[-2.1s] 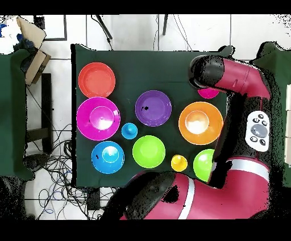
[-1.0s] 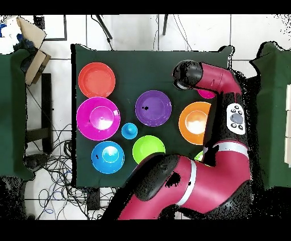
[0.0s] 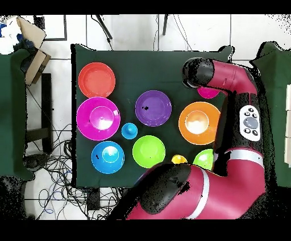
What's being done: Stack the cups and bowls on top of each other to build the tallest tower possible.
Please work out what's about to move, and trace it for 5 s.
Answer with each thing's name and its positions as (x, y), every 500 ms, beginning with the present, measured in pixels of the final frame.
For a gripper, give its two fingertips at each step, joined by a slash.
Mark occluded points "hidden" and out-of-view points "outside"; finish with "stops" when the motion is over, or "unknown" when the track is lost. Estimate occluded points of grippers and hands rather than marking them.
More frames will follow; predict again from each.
gripper: (192, 68)/(200, 72) (201, 80)/(209, 84) (201, 86)/(209, 90) (193, 84)/(201, 87) (189, 83)/(197, 86) (190, 85)/(198, 87) (189, 86)/(197, 87) (191, 86)/(200, 87) (194, 82)/(203, 83) (195, 82)/(204, 83) (196, 83)/(205, 84)

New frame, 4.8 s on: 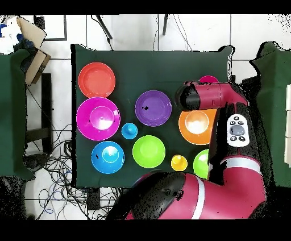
small pink bowl: (208, 87) (208, 87) (210, 90) (205, 90) (187, 90) (169, 97) (162, 101) (162, 103) (166, 104) hidden hidden
purple bowl: (153, 108) (153, 108) (153, 108) (153, 108) (153, 108) (147, 113) (140, 116) stops
small blue cup: (129, 131) (129, 131) (129, 131) (129, 131) (129, 131) (128, 132) (120, 138) (116, 138) stops
gripper: (196, 82)/(205, 82) (196, 86)/(204, 86) (199, 91)/(200, 91) (197, 87)/(197, 87) (178, 86)/(178, 86) (161, 93)/(161, 93) (154, 98)/(154, 98) (159, 100)/(159, 100) (160, 100)/(167, 104) (164, 103)/(171, 107) (170, 103)/(177, 108)

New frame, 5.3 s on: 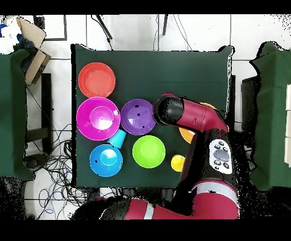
lime green bowl: (149, 151) (149, 151) (149, 151) (149, 151) (149, 151) (149, 151) (149, 151) (150, 152) (152, 152) (155, 153) (157, 153)
gripper: (169, 105)/(176, 110) (161, 112)/(168, 117) (152, 122)/(159, 128) (143, 124)/(150, 130) (135, 123)/(143, 128) (130, 131)/(138, 134) (128, 137)/(136, 140) (135, 145)/(142, 148) (136, 143)/(144, 146) (141, 144)/(141, 144) (142, 146)/(142, 146)

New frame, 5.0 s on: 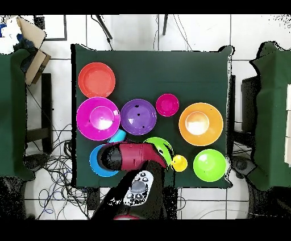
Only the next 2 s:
lime green bowl: (157, 153) (160, 144) (165, 125) (167, 113) (166, 104)
gripper: (142, 146)/(142, 146) (144, 134)/(144, 134) (157, 111)/(157, 111) (166, 95)/(166, 95) (158, 91)/(158, 91)

